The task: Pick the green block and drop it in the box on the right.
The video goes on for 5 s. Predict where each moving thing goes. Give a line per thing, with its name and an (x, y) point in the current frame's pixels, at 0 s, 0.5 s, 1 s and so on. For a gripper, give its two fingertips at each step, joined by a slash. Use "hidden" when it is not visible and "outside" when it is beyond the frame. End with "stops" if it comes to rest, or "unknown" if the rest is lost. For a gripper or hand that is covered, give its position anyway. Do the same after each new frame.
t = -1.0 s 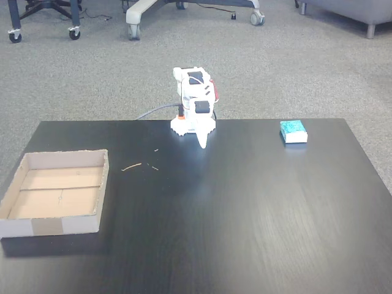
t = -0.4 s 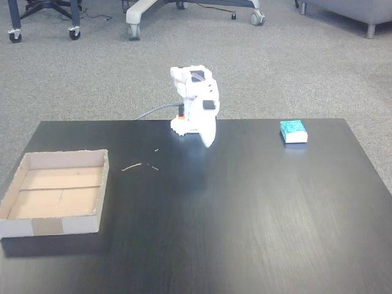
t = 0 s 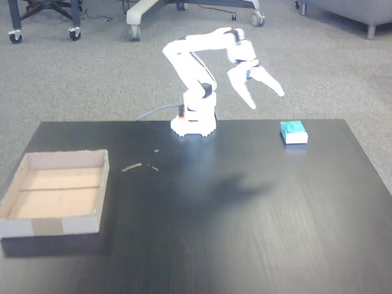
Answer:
teal and white block: (293, 132) (294, 131) (220, 122) (127, 111) (69, 128) (64, 171) (59, 186) stops
white robot gripper: (254, 108)/(282, 95) (274, 128)/(302, 124) (209, 123)/(224, 123) (123, 111)/(121, 114) (71, 127)/(60, 134) (100, 133)/(94, 138) (167, 87)/(168, 85) (196, 143)/(196, 141) (201, 147)/(201, 146) stops

